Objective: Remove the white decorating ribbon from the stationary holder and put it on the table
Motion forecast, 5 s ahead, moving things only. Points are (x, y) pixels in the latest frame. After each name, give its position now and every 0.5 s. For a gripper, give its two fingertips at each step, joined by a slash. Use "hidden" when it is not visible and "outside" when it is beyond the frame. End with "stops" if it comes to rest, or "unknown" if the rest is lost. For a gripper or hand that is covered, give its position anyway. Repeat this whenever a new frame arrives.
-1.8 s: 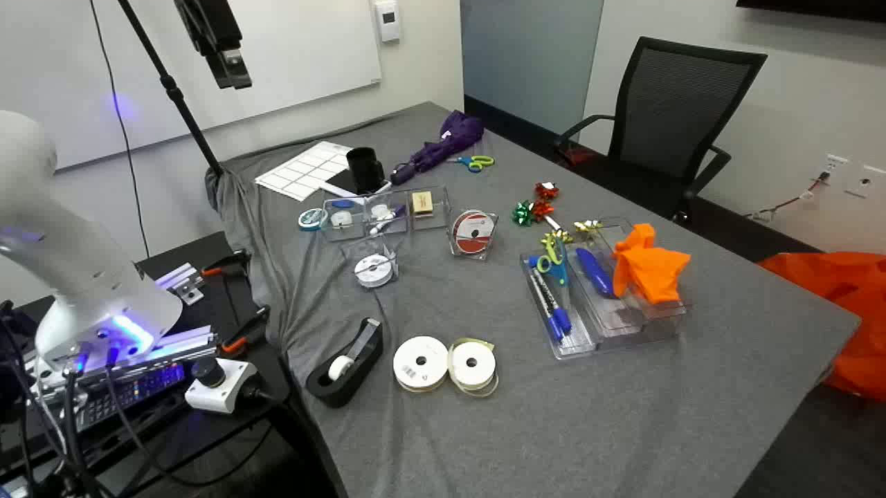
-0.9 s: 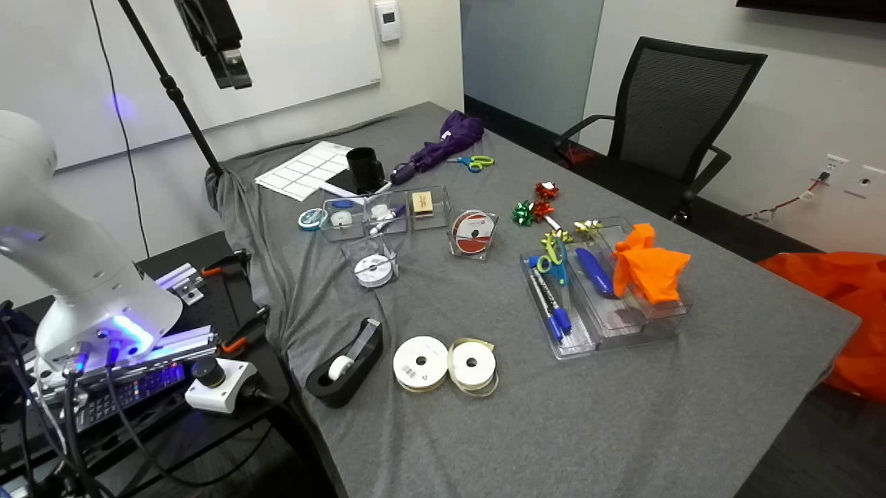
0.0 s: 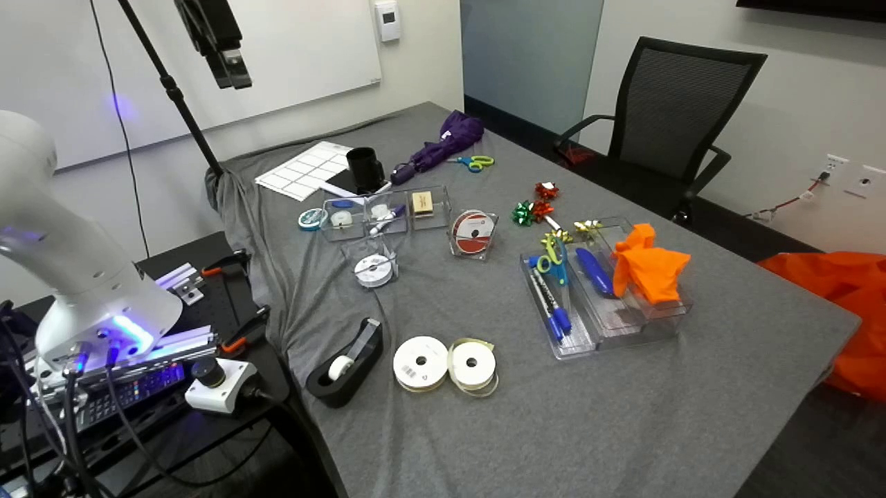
gripper: (245, 82)/(229, 84) (245, 82)/(229, 84) (262, 92)/(241, 88) (303, 124)/(276, 110) (330, 136)/(301, 119) (345, 170)/(310, 147) (357, 201)/(323, 173) (355, 246)/(315, 219) (362, 248)/(321, 223) (398, 243)/(365, 221) (408, 266)/(379, 242)

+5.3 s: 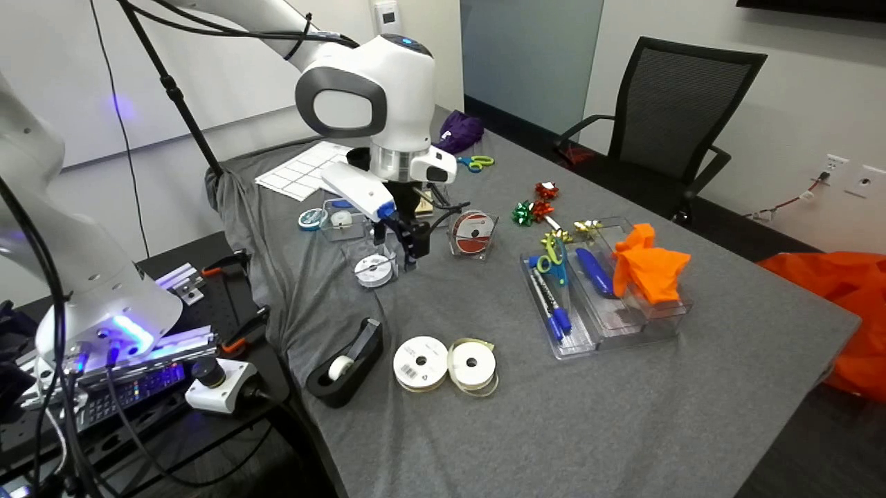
white ribbon spool: (374, 270) (374, 270) (374, 270) (374, 270) (376, 273) (377, 277) (394, 286) (404, 296) (412, 304) (436, 319) (442, 317)
clear plastic ribbon holder: (371, 261) (371, 261) (371, 261) (371, 262) (373, 264) (374, 267) (388, 277) (399, 286) (406, 293) (429, 307) (437, 306)
gripper: (410, 269)/(381, 246) (406, 266)/(378, 244) (404, 273)/(378, 252) (402, 279)/(382, 264) (398, 278)/(392, 273) (397, 267)/(395, 266) (412, 268)/(409, 268) (416, 263)/(415, 264) (426, 276)/(424, 277) (447, 290)/(446, 291) (456, 289)/(455, 290)

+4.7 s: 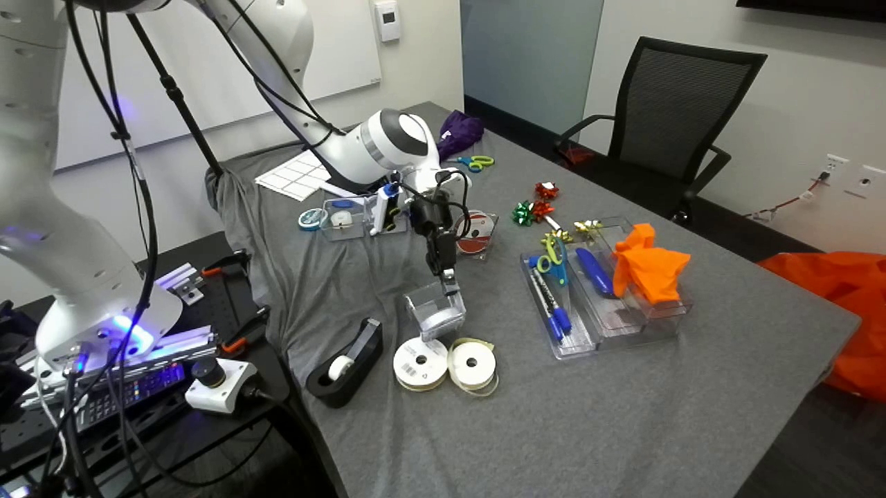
white ribbon spool: (442, 321) (443, 316) (456, 325) stops
clear plastic ribbon holder: (435, 310) (438, 305) (453, 314) (458, 318) stops
gripper: (452, 292)/(451, 293) (456, 287)/(455, 287) (457, 284)/(454, 287) (459, 277)/(451, 285) (466, 281)/(450, 288) (475, 301)/(452, 293) (460, 320)/(437, 303) (461, 320)/(438, 299) (468, 331)/(445, 310) (483, 333)/(465, 319) (480, 326)/(475, 322)

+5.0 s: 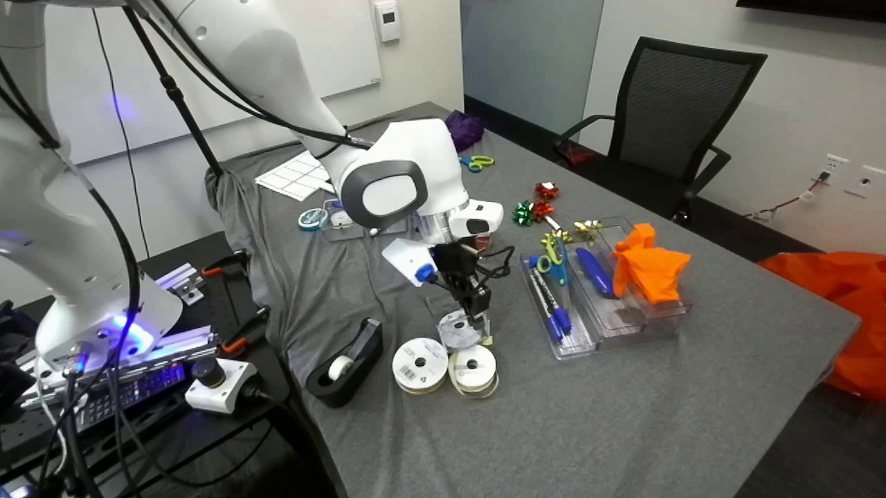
white ribbon spool: (461, 329) (449, 323) (437, 316) (431, 311) (445, 322) (455, 321) stops
clear plastic ribbon holder: (460, 320) (447, 312) (435, 305) (427, 300) (442, 311) (452, 310) stops
gripper: (480, 326)/(475, 322) (464, 308)/(463, 307) (445, 289)/(444, 290) (440, 283)/(440, 283) (453, 294)/(453, 295) (463, 294)/(463, 295) (469, 291)/(468, 292) (462, 299)/(462, 300) (465, 294)/(465, 302) (472, 278)/(469, 293) (469, 265)/(460, 272)

